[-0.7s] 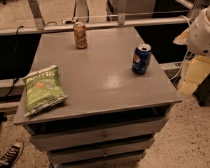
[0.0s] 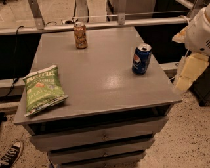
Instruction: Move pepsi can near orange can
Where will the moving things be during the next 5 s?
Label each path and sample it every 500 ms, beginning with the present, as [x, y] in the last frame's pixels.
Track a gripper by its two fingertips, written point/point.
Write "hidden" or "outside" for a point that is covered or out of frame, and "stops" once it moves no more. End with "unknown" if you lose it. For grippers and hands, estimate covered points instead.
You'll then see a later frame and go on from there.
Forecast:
blue Pepsi can: [141, 59] [141, 59] [141, 59] [141, 59] [141, 59] [141, 57] [141, 52] [141, 48] [133, 43] [120, 38] [105, 35]
robot gripper with yellow fingers: [176, 91]/[173, 39] [163, 84]/[167, 38] [150, 77]/[161, 37] [138, 71]/[154, 37] [133, 66]/[145, 42] [131, 59]/[139, 44] [131, 54]/[138, 40] [131, 50]/[137, 36] [123, 45]/[130, 31] [111, 40]/[118, 26] [97, 35]/[103, 23]

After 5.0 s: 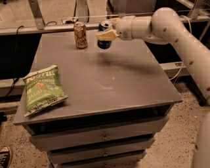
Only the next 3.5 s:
blue Pepsi can: [105, 35] [101, 35] [97, 35] [95, 36] stops
robot gripper with yellow fingers: [97, 35]/[103, 23] [93, 35]/[99, 24] [90, 36]/[96, 25] [87, 36]/[93, 25] [85, 38]/[93, 24] [85, 41]/[97, 22] [90, 42]/[106, 19] [109, 36]/[121, 9]

